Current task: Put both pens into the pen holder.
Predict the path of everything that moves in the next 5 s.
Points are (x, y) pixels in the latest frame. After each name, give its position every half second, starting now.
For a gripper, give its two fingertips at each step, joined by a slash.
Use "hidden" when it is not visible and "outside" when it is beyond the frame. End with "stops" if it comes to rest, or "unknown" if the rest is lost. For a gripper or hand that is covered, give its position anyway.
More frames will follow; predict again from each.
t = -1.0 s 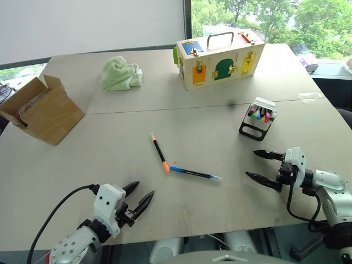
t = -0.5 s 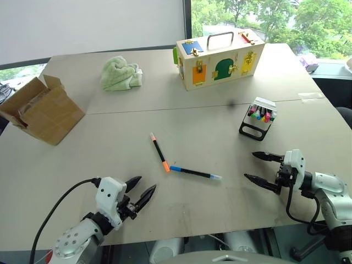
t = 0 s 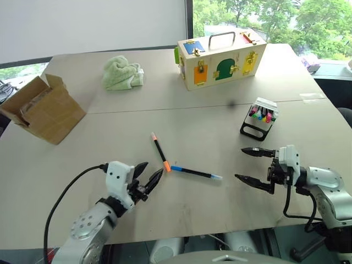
orange-capped black pen: (160, 152) (163, 151) (171, 150) (178, 150) (190, 143) (210, 115) (251, 109) (254, 112) (254, 112) (254, 112) (257, 113)
left gripper: (149, 162)/(163, 168) (158, 146)/(171, 149) (168, 146)/(177, 149) (178, 145)/(184, 149) (185, 144)/(189, 148) (174, 138)/(185, 147) (178, 131)/(188, 145) (179, 127)/(189, 141) (179, 122)/(190, 136) (178, 133)/(186, 148) (180, 154)/(181, 171)
right gripper: (241, 150)/(234, 175) (225, 146)/(221, 176) (206, 141)/(202, 160) (186, 136)/(183, 144) (180, 127)/(178, 130) (204, 99)/(199, 105) (237, 88)/(230, 95) (247, 95)/(241, 102) (252, 95)/(243, 104) (261, 73)/(234, 98) (247, 145)/(242, 170)

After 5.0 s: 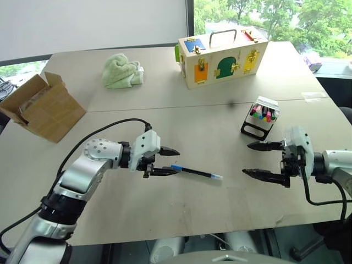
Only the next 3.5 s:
blue-capped black pen: (197, 172) (196, 169) (197, 164) (209, 148) (220, 132) (263, 99) (265, 107) (265, 114)
left gripper: (180, 154)/(181, 171) (184, 161)/(184, 169) (188, 162)/(188, 166) (199, 151)/(200, 155) (210, 139)/(212, 145) (200, 130)/(207, 142) (189, 124)/(199, 138) (190, 124)/(200, 137)
right gripper: (247, 145)/(242, 170) (250, 144)/(243, 169) (248, 139)/(241, 163) (235, 125)/(230, 140) (222, 112)/(218, 116) (256, 80)/(250, 86) (255, 92)/(250, 99) (257, 99)/(252, 107)

